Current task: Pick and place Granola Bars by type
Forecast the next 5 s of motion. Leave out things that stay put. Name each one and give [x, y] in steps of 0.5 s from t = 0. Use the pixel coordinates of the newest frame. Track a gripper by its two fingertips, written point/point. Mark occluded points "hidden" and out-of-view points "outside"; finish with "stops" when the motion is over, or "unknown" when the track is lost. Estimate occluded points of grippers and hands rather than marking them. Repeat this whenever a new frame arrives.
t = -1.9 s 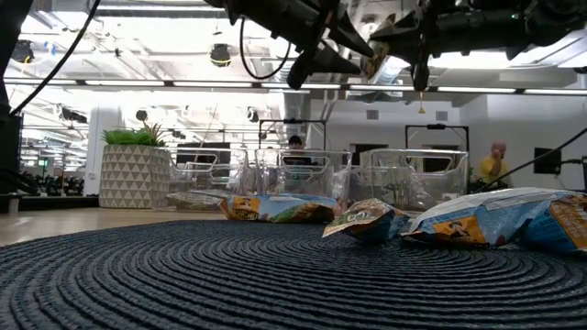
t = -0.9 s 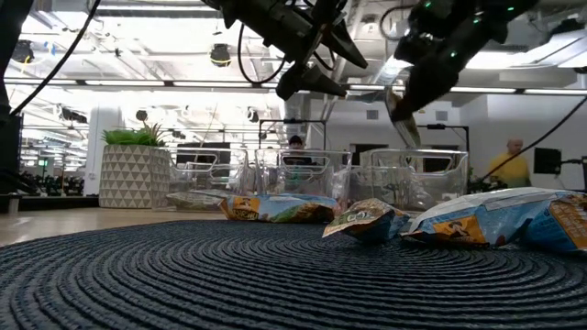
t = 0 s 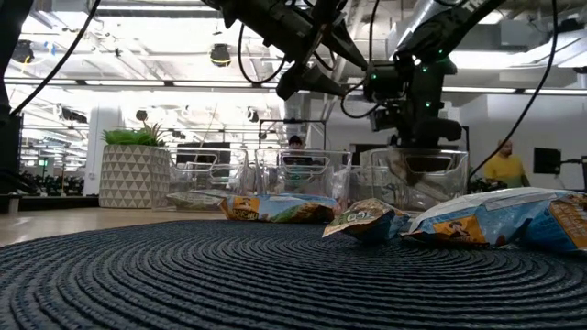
green and tan granola bar: [409, 178] [411, 184] [412, 191] [413, 195] stops
robot's left gripper: [347, 93]/[366, 68] [347, 93]/[365, 69] [346, 93]/[365, 69] [340, 102]/[358, 79] [343, 99]/[359, 76] [338, 82]/[349, 58] [254, 78]/[257, 50] [184, 94]/[179, 67] [133, 134]/[125, 115] [123, 151]/[125, 128] [136, 118]/[108, 113]
robot's right gripper: [408, 185]/[406, 185] [409, 188]/[406, 188] [410, 188]/[404, 188] [396, 141]/[393, 143] [415, 52]/[407, 62] [473, 14]/[456, 32] [437, 12]/[426, 33] [368, 29]/[365, 48] [333, 44]/[334, 61] [328, 48]/[328, 63] [327, 47]/[328, 63]

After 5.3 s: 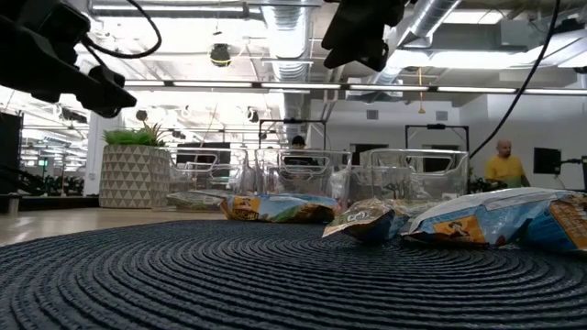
robot's left gripper: [136, 100]/[102, 88] [137, 71]/[101, 51] [130, 61]/[86, 41] [121, 68]/[68, 49] [120, 67]/[67, 46] [118, 54]/[66, 24] [118, 56]/[67, 22] [118, 56]/[67, 22] [118, 56]/[67, 23] [119, 63]/[69, 31] [119, 63]/[69, 31]
robot's right gripper: [327, 47]/[328, 63] [328, 47]/[328, 63] [327, 51]/[328, 67] [327, 51]/[328, 67] [327, 51]/[328, 67] [326, 50]/[327, 66] [307, 31]/[309, 49] [309, 36]/[307, 50] [307, 92]/[306, 96] [271, 137]/[275, 137] [272, 160]/[276, 157]

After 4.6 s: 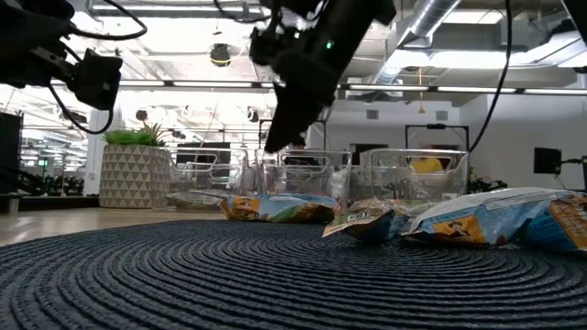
robot's right gripper: [270, 149]/[274, 148] [273, 173]/[277, 169] [269, 195]/[273, 189] [276, 203]/[279, 197] [279, 221]/[280, 215] [278, 216]/[278, 214] [261, 187]/[263, 186] [266, 190]/[267, 188] [261, 192]/[262, 189] [269, 203]/[268, 199] [269, 220]/[269, 216]

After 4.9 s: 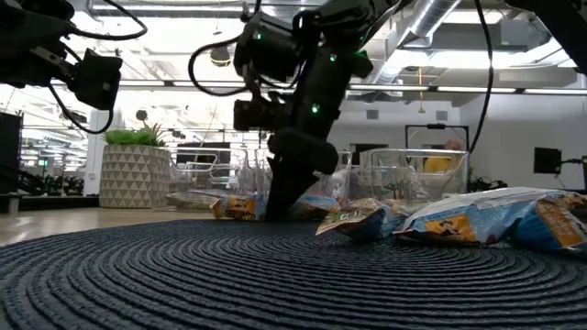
blue Chewy granola bar: [274, 207] [273, 183] [272, 158] [271, 134] [301, 37] [324, 43] [354, 86] [377, 105] [397, 126] [406, 156] [407, 181]
robot's right gripper: [270, 217]/[269, 213] [268, 219]/[268, 216] [268, 204]/[268, 204] [270, 143]/[270, 143] [298, 45]/[298, 46] [320, 52]/[320, 53] [349, 96]/[349, 97] [375, 114]/[376, 114] [397, 137]/[397, 137] [400, 168]/[399, 168] [401, 193]/[401, 192]

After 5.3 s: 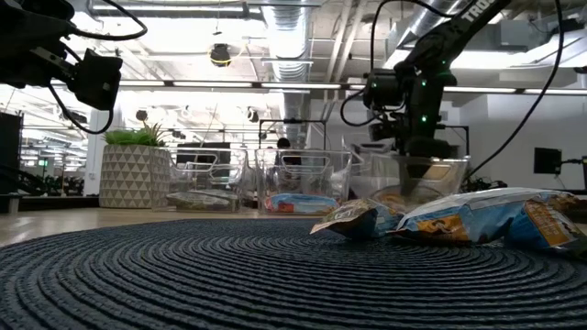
green and tan granola bar: [411, 202] [411, 202] [412, 202] [415, 204] [423, 205] stops
blue Chewy granola bar: [408, 195] [408, 196] [410, 197] [414, 198] [421, 202] stops
clear plastic bin: [408, 181] [409, 181] [411, 180] [415, 181] [427, 182] stops
robot's right gripper: [402, 195]/[401, 194] [403, 195]/[401, 193] [405, 195]/[403, 194] [410, 196]/[408, 195] [416, 190]/[413, 190] [413, 182]/[410, 182] [396, 128]/[394, 129] [400, 72]/[395, 75] [431, 24]/[397, 42] [415, 83]/[371, 89] [394, 158]/[350, 155]

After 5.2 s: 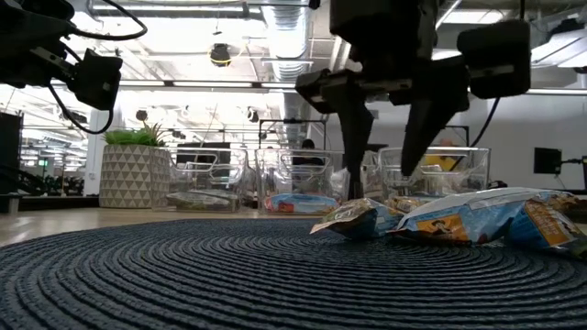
blue Chewy granola bar: [360, 219] [360, 219] [353, 218] [344, 200] [334, 170] [333, 140] [338, 110] [347, 89] [390, 119] [421, 127] [421, 145]
robot's right gripper: [404, 169]/[356, 168] [409, 200]/[362, 196] [390, 229]/[359, 223] [371, 221]/[358, 218] [360, 202]/[355, 201] [337, 118]/[335, 119] [337, 80]/[336, 81] [349, 93]/[349, 94] [392, 122]/[392, 123] [425, 130]/[424, 131] [425, 152]/[424, 153]

